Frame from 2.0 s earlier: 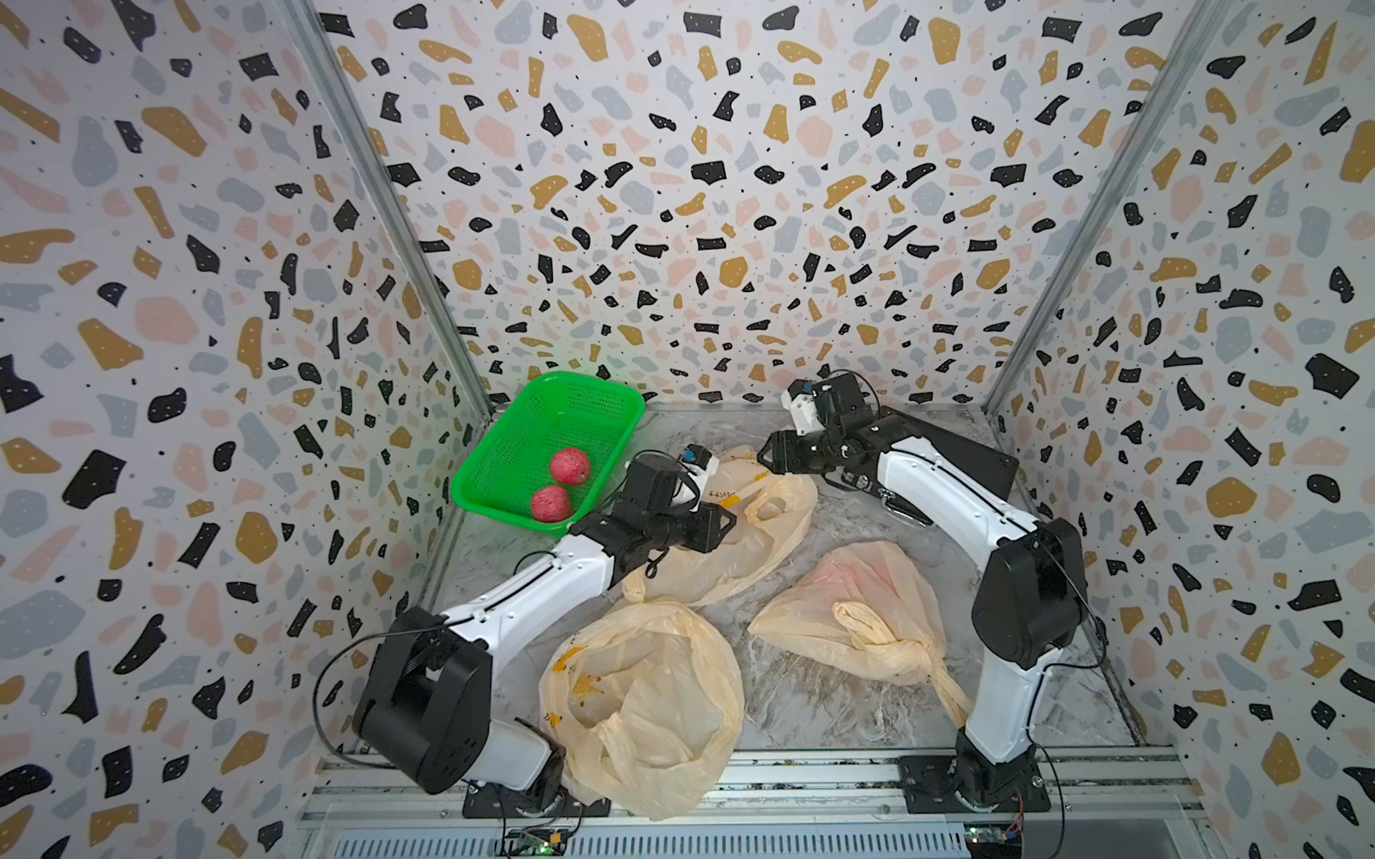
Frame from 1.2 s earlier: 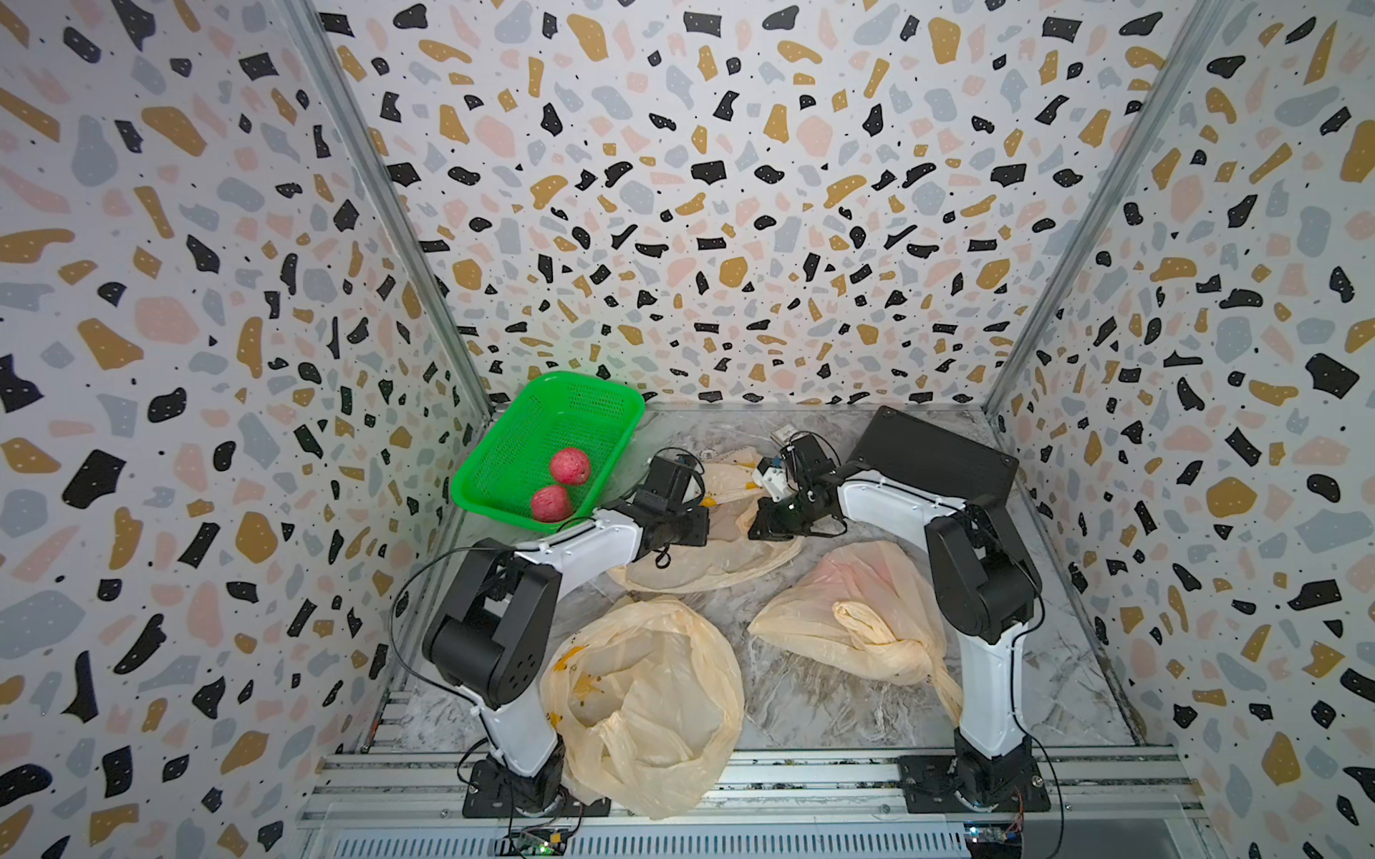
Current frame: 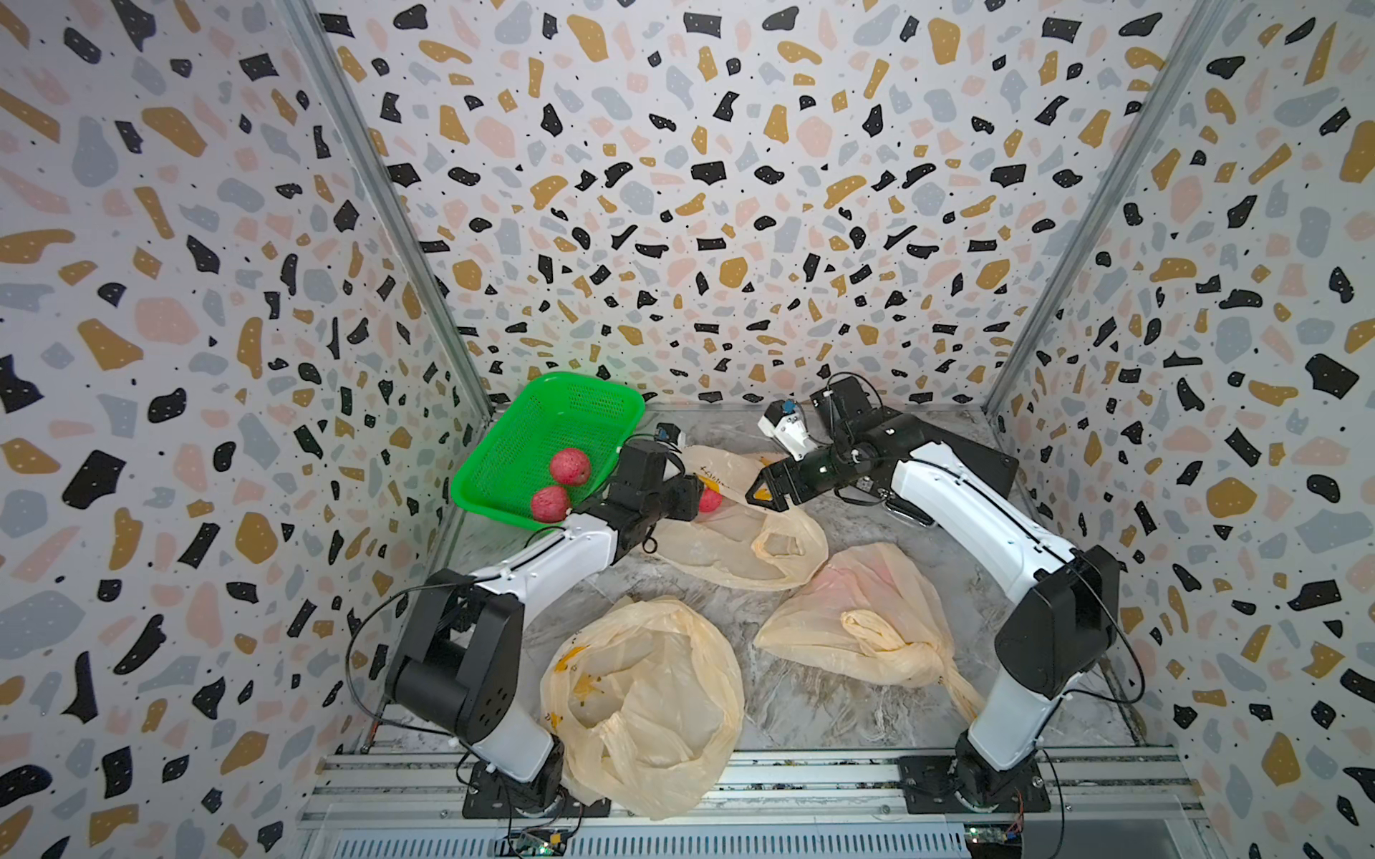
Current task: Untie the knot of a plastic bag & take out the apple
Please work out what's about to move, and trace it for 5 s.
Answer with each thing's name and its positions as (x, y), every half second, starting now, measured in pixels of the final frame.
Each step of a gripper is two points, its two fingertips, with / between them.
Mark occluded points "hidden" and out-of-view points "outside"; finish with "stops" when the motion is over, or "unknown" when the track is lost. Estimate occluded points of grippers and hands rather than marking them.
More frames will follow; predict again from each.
cream plastic bag with yellow print: (733, 522) (729, 526) (723, 528) (715, 531) (715, 534) (722, 533) (725, 533) (727, 533) (737, 532) (759, 531) (768, 534)
orange-red apple: hidden hidden hidden (740, 501) (755, 545) (768, 542) (773, 540) (776, 540) (781, 536) (788, 527) (787, 526)
pink-red apple: (707, 500) (712, 505) (714, 501) (716, 504) (723, 534) (736, 529) (741, 525) (743, 523) (748, 523) (758, 525) (759, 528)
robot's left gripper: (680, 485)/(704, 488) (689, 498)/(711, 501) (696, 501)/(718, 505) (697, 508)/(717, 514) (709, 516)/(733, 524) (709, 516)/(739, 527) (720, 529)/(737, 535) (728, 526)/(745, 533) (729, 523)/(753, 532) (737, 542)/(745, 546) (705, 572)/(706, 572)
robot's right gripper: (748, 499)/(778, 486) (740, 515)/(770, 480) (729, 489)/(748, 463) (737, 481)/(737, 481) (753, 519)/(753, 519) (771, 518)/(771, 518) (770, 527)/(770, 527) (776, 523)/(776, 523) (772, 528)/(772, 528) (806, 523)/(806, 523) (843, 501)/(843, 501)

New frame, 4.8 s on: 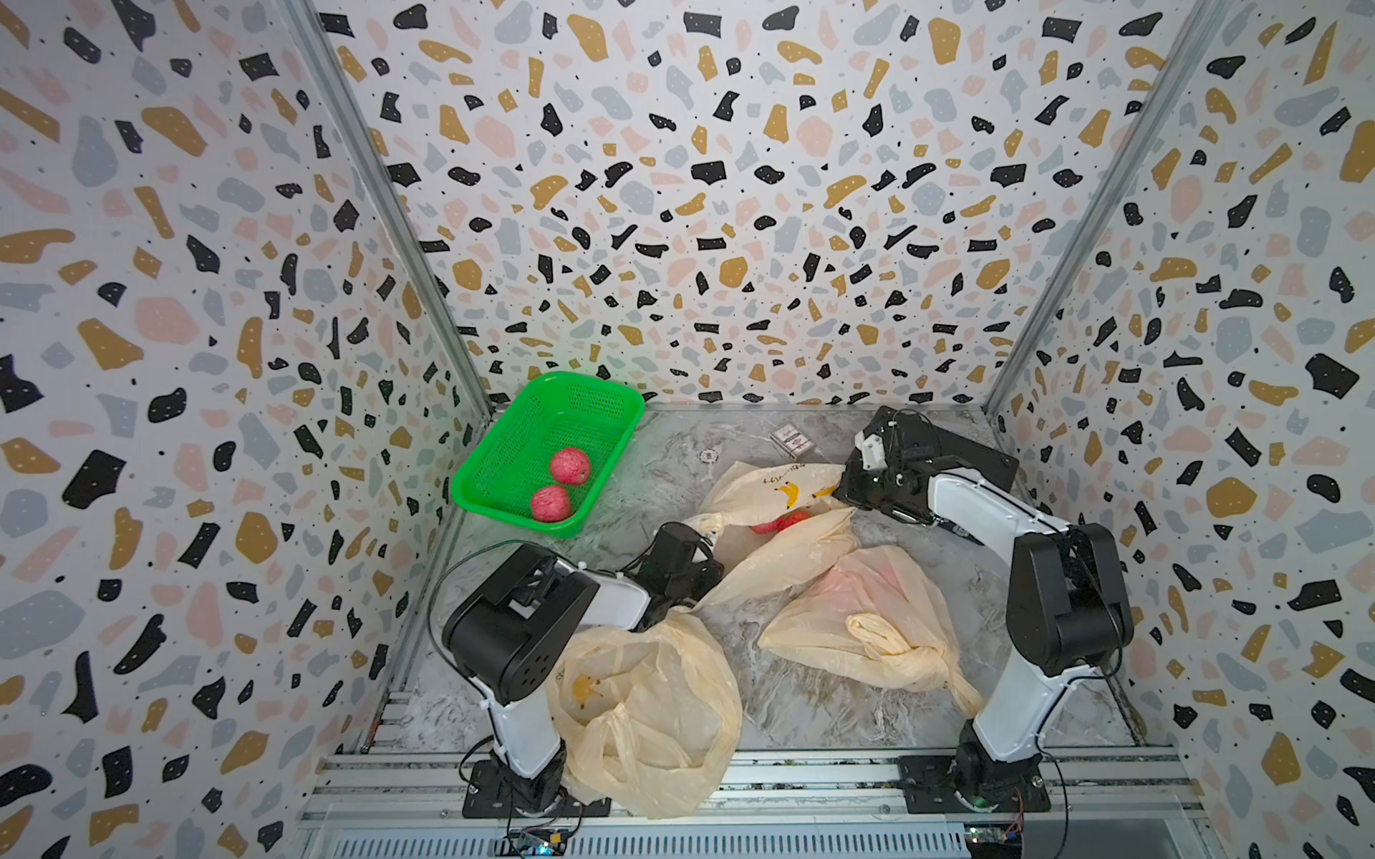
cream plastic bag with yellow print: (773, 530) (758, 539) (748, 533) (746, 532) (750, 536) (755, 537) (749, 533) (743, 523) stops
pink-red apple: (765, 526) (748, 532) (751, 521) (753, 516) (754, 517) (754, 515) (754, 509) (760, 504) stops
robot's left gripper: (716, 566)/(720, 568) (695, 565)/(695, 566) (698, 556)/(699, 556) (698, 557)/(699, 557) (702, 540)/(704, 541) (726, 540)/(746, 547) (742, 514)/(767, 520) (747, 496)/(778, 501) (757, 497)/(787, 500) (758, 505)/(795, 509) (748, 520)/(778, 526)
robot's right gripper: (838, 492)/(838, 492) (832, 516)/(841, 520) (825, 495)/(867, 502) (808, 503)/(845, 489) (818, 567)/(828, 562) (816, 568)/(830, 566) (808, 580)/(821, 578) stops

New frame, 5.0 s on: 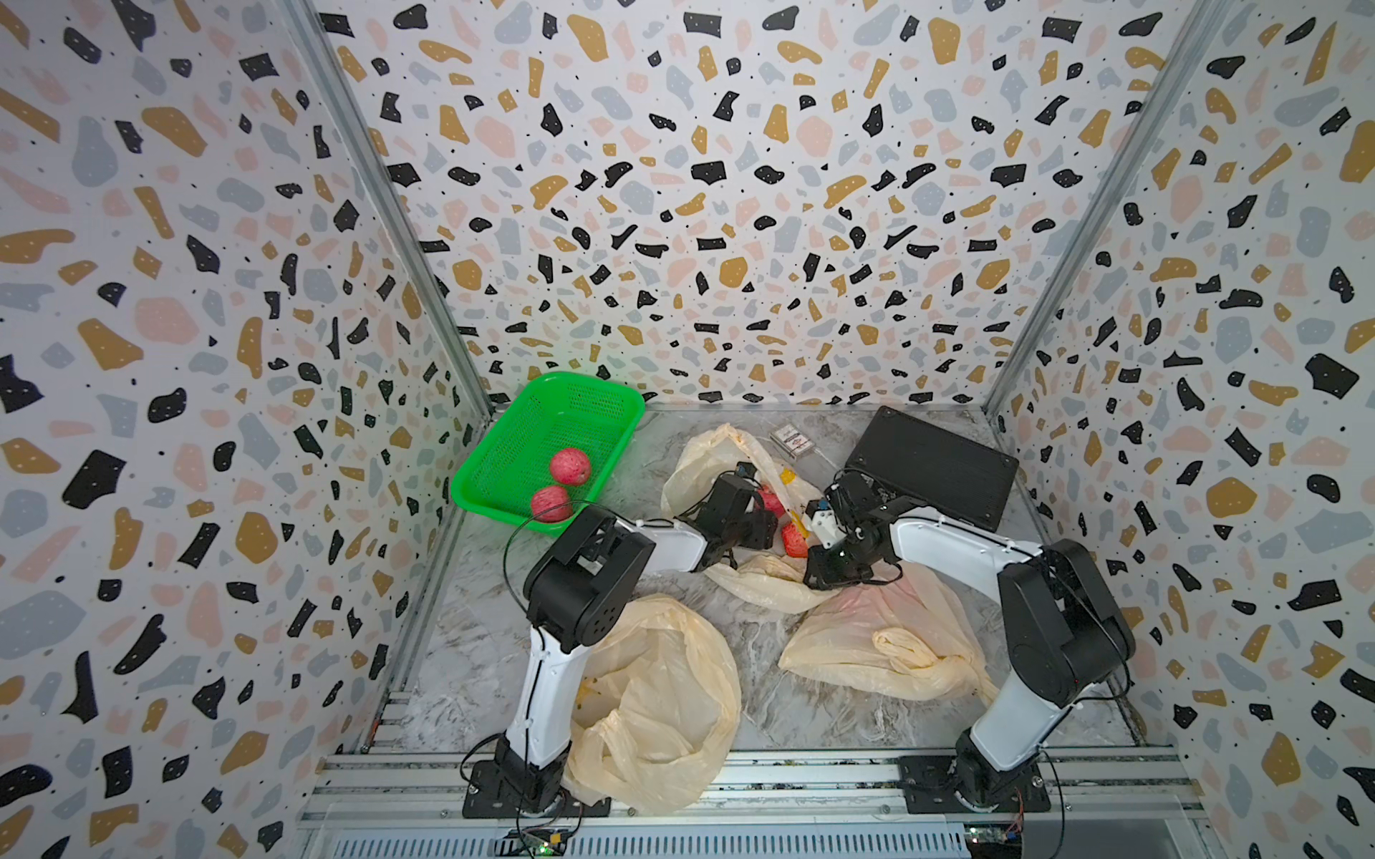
cream plastic bag with yellow print: (743, 522) (748, 535) (757, 535) (767, 530) (761, 540) (755, 548) (746, 552) (743, 543) (745, 552) stops
orange-red apple: (793, 541) (799, 548) (800, 544) (801, 537) (799, 542) (781, 550) (765, 556) (773, 558) (781, 555) stops
pink-red apple: (767, 500) (765, 507) (764, 507) (765, 505) (766, 510) (757, 516) (741, 524) (750, 518) stops
robot's left gripper: (748, 519)/(779, 524) (707, 545)/(726, 548) (702, 555)/(723, 560) (705, 556)/(726, 562) (703, 561)/(724, 568) (702, 552)/(736, 564) (709, 544)/(752, 554) (731, 535)/(776, 548) (745, 545)/(793, 565) (749, 545)/(797, 562) (756, 560)/(792, 571)
robot's right gripper: (805, 584)/(817, 582) (806, 591)/(822, 589) (764, 551)/(782, 544) (787, 506)/(813, 499) (785, 564)/(821, 555) (778, 548)/(812, 541) (751, 597)/(780, 589) (792, 571)/(809, 565) (808, 595)/(815, 594) (810, 606)/(816, 605) (810, 609)/(817, 607)

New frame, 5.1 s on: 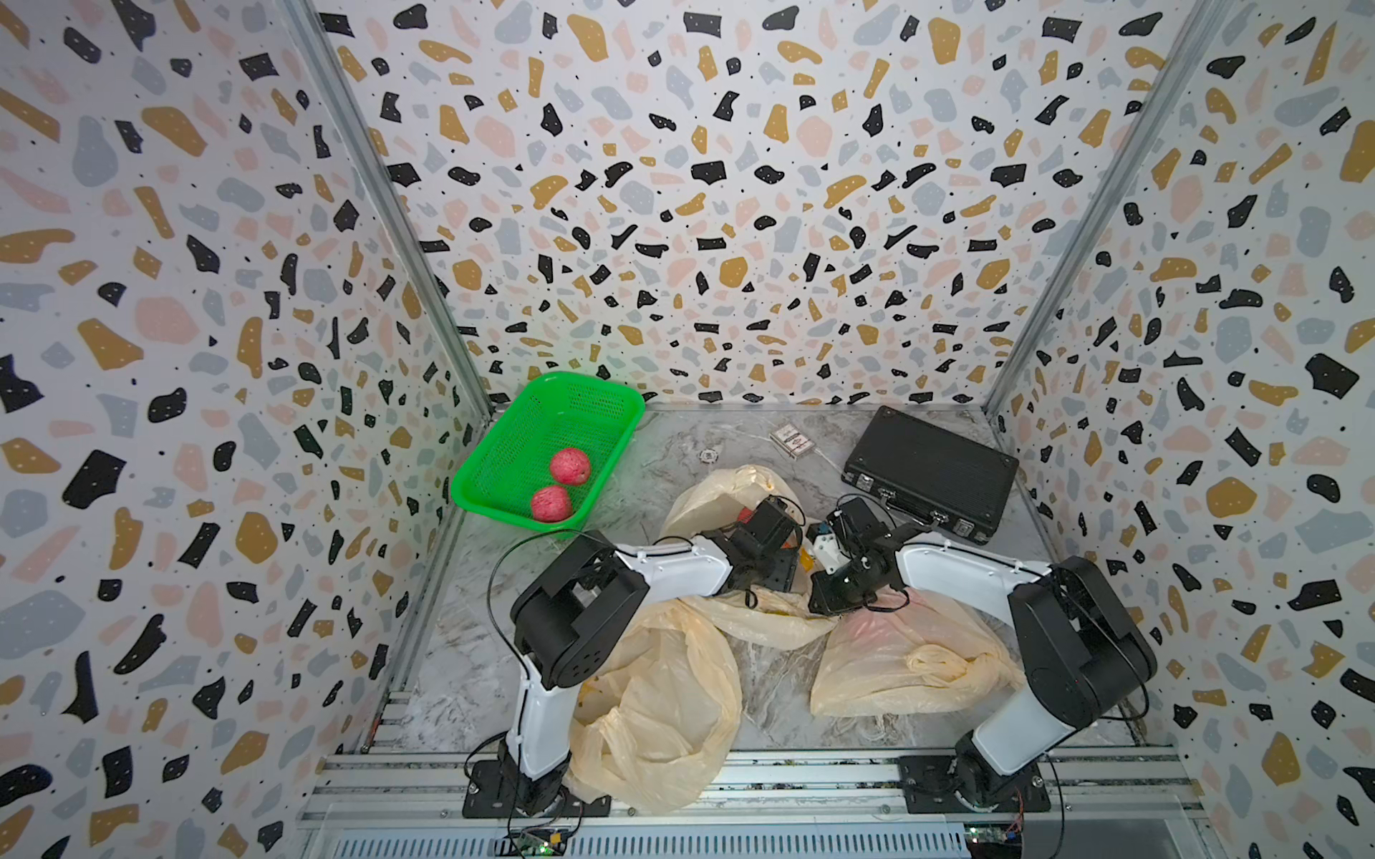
orange-red apple: (786, 556) (784, 563) (763, 603) (759, 634) (732, 595) (661, 541) (590, 487) (577, 480) stops
robot's left gripper: (758, 558)/(792, 569) (761, 561)/(794, 576) (745, 604)/(773, 626) (747, 638)/(770, 657) (726, 545)/(750, 563) (600, 432)/(633, 428) (557, 465)/(589, 457) (545, 485)/(594, 473) (609, 446)/(656, 453) (724, 532)/(745, 549) (741, 515)/(764, 525)

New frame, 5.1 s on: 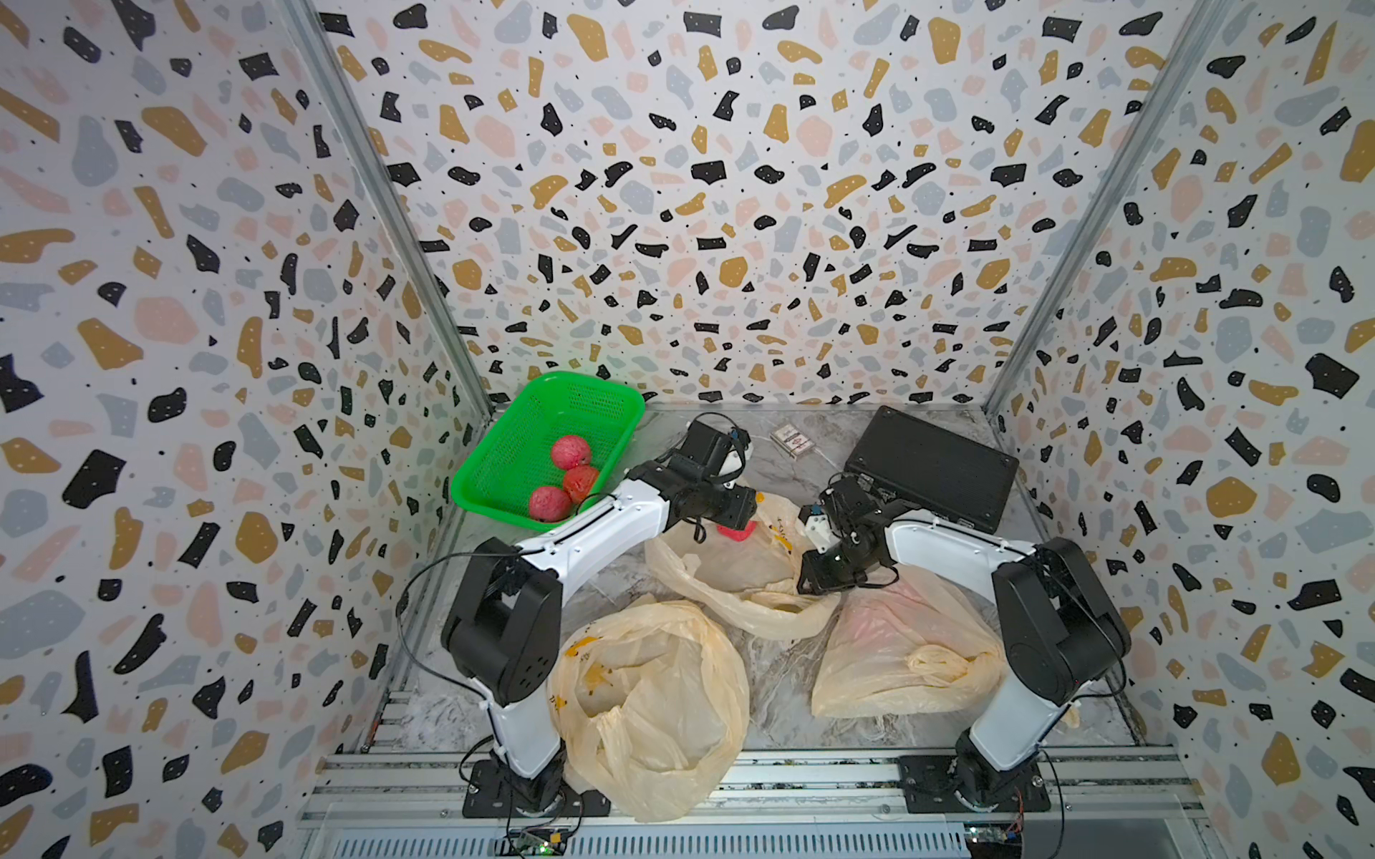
cream plastic bag with yellow print: (743, 565) (748, 565) (748, 565) (752, 545) (754, 533) (756, 533) (763, 527) (754, 541) (750, 549) stops
pink-red apple: (735, 526) hidden hidden hidden hidden hidden (772, 511) (765, 522) (758, 523) (756, 530) (756, 539)
robot's left gripper: (730, 501)/(757, 512) (723, 503)/(756, 515) (731, 520)/(762, 531) (721, 509)/(764, 526) (738, 497)/(782, 513) (756, 507)/(782, 516) (744, 543)/(766, 555) (728, 584)/(748, 599) (719, 590)/(739, 609) (727, 551)/(764, 574) (718, 538)/(761, 557)
robot's right gripper: (800, 590)/(812, 588) (801, 592)/(813, 590) (800, 593)/(813, 591) (799, 593)/(812, 591) (797, 596)/(808, 595) (790, 599)/(815, 595) (788, 531)/(821, 521) (783, 513)/(816, 497) (791, 514)/(803, 509) (797, 540)/(797, 540) (789, 549)/(789, 549)

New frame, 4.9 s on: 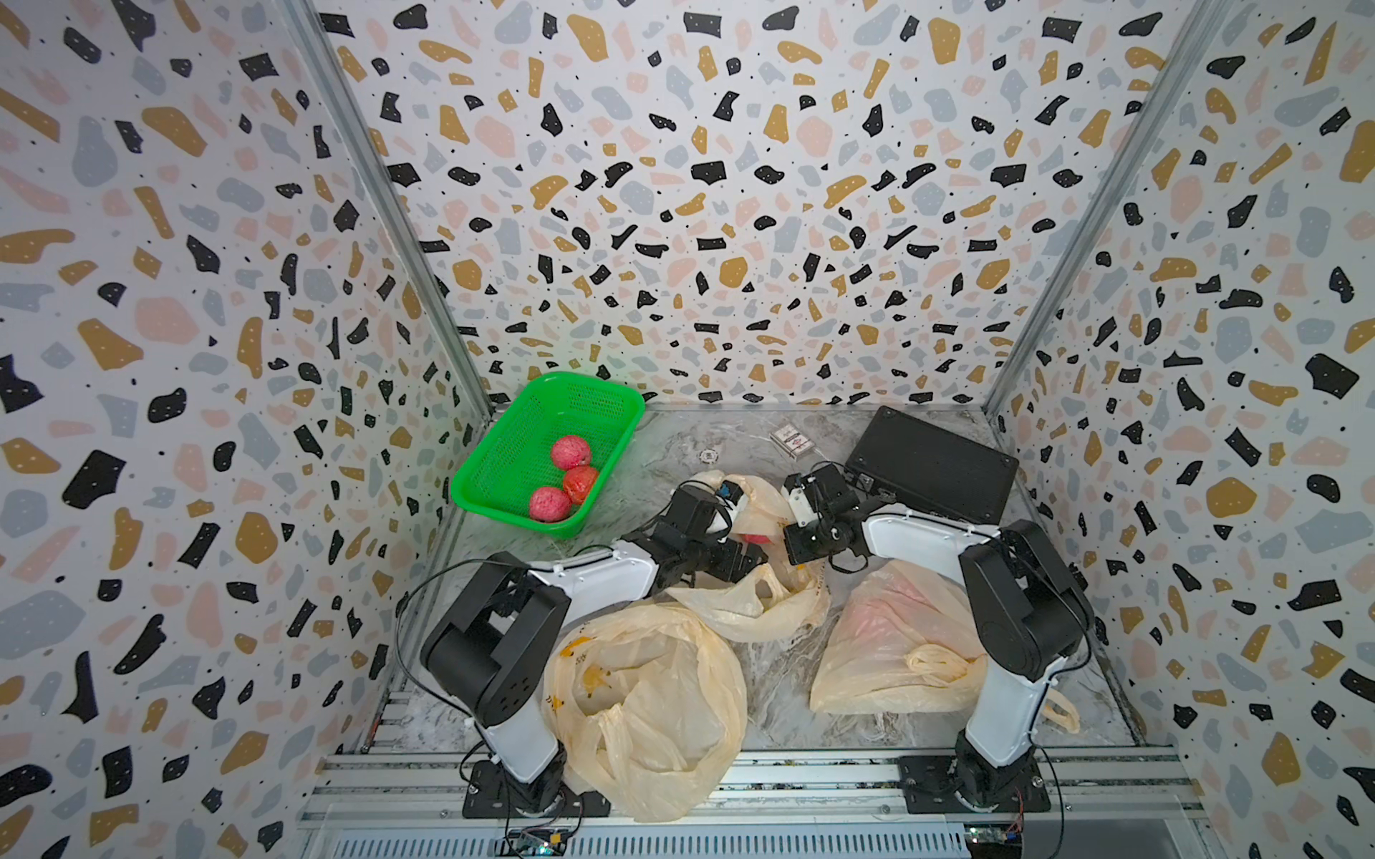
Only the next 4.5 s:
pink-red apple: (754, 539) (763, 539) (765, 539) (766, 539) (765, 537) (767, 528) (764, 528) (765, 542) (768, 559) (771, 576)
robot's left gripper: (723, 541)/(765, 560) (721, 518)/(765, 535) (737, 525)/(778, 541) (727, 542)/(769, 560) (728, 545)/(769, 564) (730, 544)/(771, 563) (731, 531)/(772, 552) (732, 514)/(775, 533) (747, 528)/(788, 552) (746, 570)/(785, 597)
robot's right gripper: (790, 547)/(790, 547) (792, 553)/(792, 553) (787, 557)/(797, 554) (776, 525)/(810, 510) (770, 548)/(803, 527) (776, 517)/(789, 511) (780, 523)/(780, 523) (782, 549)/(783, 549) (807, 542)/(807, 542) (807, 543)/(807, 543)

